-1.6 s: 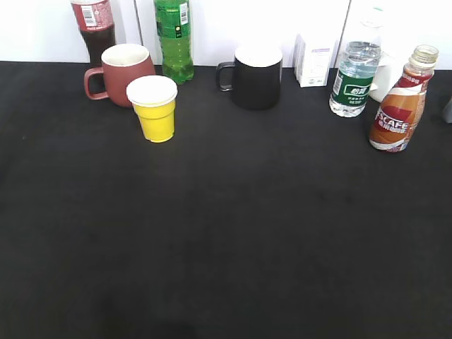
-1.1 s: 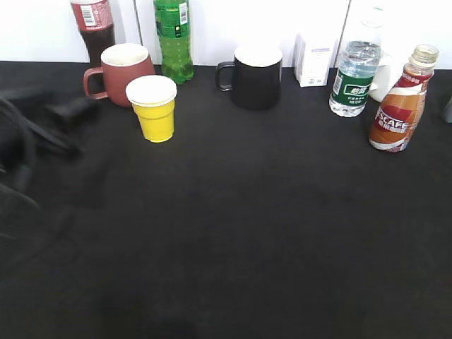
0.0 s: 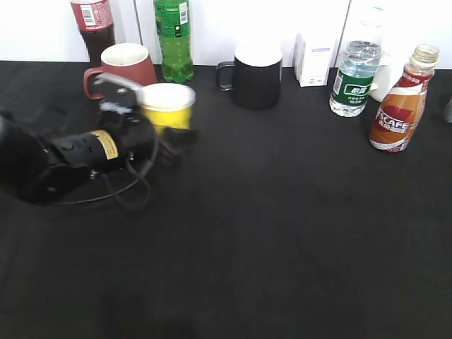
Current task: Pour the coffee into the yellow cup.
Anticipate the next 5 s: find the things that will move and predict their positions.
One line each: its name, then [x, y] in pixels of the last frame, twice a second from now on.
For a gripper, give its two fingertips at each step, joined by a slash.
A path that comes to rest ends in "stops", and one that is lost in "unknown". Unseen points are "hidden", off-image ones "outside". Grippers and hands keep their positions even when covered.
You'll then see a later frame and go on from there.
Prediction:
yellow paper cup: [168, 115] [238, 114] [239, 121] [239, 121] [242, 119] [253, 113] [302, 131] [323, 143] [326, 156] [326, 158] [328, 163]
Nescafe coffee bottle: [401, 102] [401, 102] [401, 102] [401, 102] [403, 98] [409, 80] [424, 37] [405, 53] [400, 69] [398, 74] [398, 74]
robot's left gripper: [176, 126]/[195, 134] [258, 136]/[267, 156] [259, 136]/[268, 156] [259, 136]/[268, 156] [259, 136]/[268, 156] [259, 136]/[268, 156] [315, 146]/[327, 170] [336, 163]/[349, 191] [335, 173]/[346, 203] [337, 174]/[347, 204] [339, 180]/[348, 212]
robot's right gripper: outside outside outside outside [383, 128]/[426, 126] [377, 121]/[410, 120] [391, 67]/[430, 44] [384, 82]/[409, 35] [389, 82]/[405, 34] stops

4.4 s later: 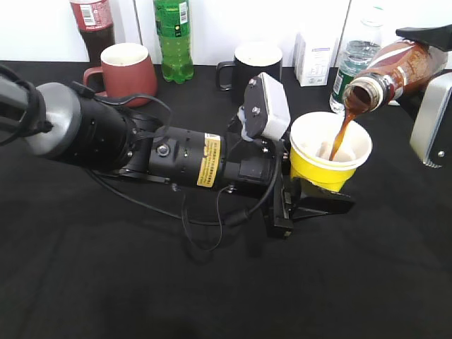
yellow paper cup: [326, 157] [328, 163] [328, 163] [328, 163] [328, 164] [328, 164] [296, 127] [193, 101] [149, 96] [146, 102] [142, 108]
Nescafe coffee bottle: [398, 73] [398, 74] [398, 76] [398, 76] [397, 78] [398, 76] [407, 49] [408, 43] [408, 55] [407, 75] [406, 94]
robot's left gripper: [336, 173]/[347, 203] [339, 180]/[348, 212] [339, 181]/[348, 212] [339, 181]/[348, 212] [339, 181]/[348, 213] [339, 181]/[348, 213] [317, 144]/[330, 169] [187, 102]/[200, 115] [148, 111]/[167, 119] [143, 116]/[169, 126] [118, 123]/[146, 138]
robot's right gripper: [390, 82]/[403, 34] [391, 82]/[402, 34] [391, 82]/[402, 34] [391, 82]/[402, 35] [392, 82]/[401, 35] [393, 81]/[400, 34] [370, 80]/[404, 48] [368, 74]/[403, 49] [368, 74]/[403, 49] [368, 74]/[403, 49] [380, 106]/[415, 102]

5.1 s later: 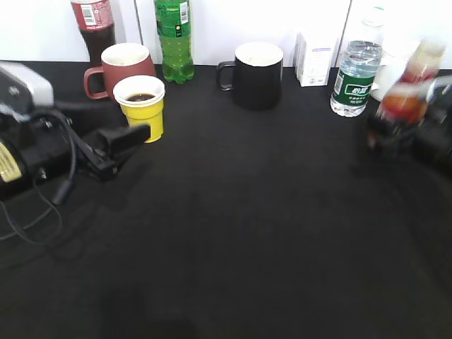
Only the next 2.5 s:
Nescafe coffee bottle: [405, 97] [399, 108] stops
robot's left gripper: [116, 111]/[144, 128] [114, 133]/[142, 147] [54, 127]/[93, 135] outside stops
robot's right gripper: [374, 123]/[408, 119] [380, 157]/[422, 155] [417, 121]/outside outside stops

